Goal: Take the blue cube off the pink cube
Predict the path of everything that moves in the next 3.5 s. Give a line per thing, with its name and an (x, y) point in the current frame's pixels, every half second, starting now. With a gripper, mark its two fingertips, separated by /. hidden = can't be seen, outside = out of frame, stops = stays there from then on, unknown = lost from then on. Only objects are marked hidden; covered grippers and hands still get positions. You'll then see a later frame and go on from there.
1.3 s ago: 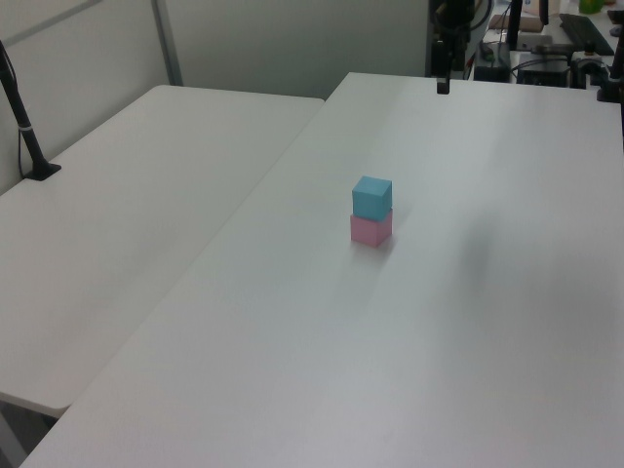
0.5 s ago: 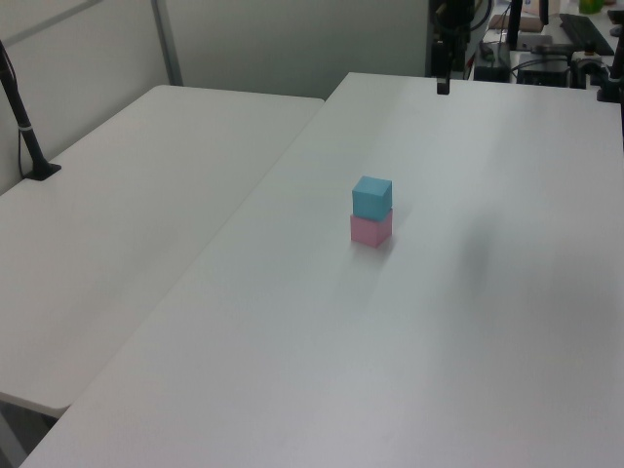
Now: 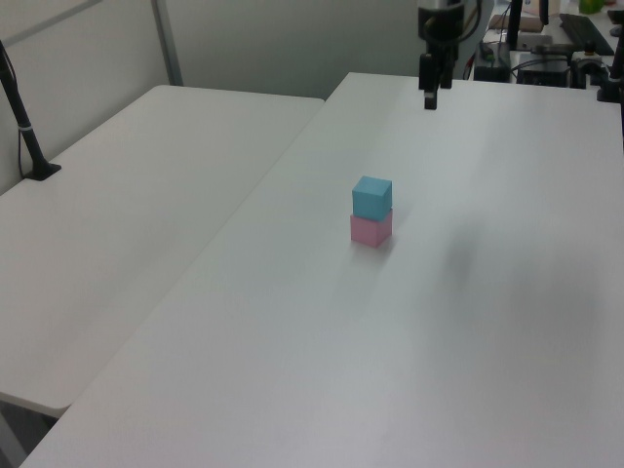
blue cube: (372, 198) (372, 198) (372, 198) (372, 184) (383, 167) (397, 166) (400, 171) (400, 171)
gripper: (445, 91)/(431, 110) (408, 146)/(389, 168) (392, 178)/(372, 202) (382, 196)/(369, 213) (394, 155)/(384, 168) (409, 166)/(399, 182) (411, 126)/(396, 147) (438, 90)/(421, 111)

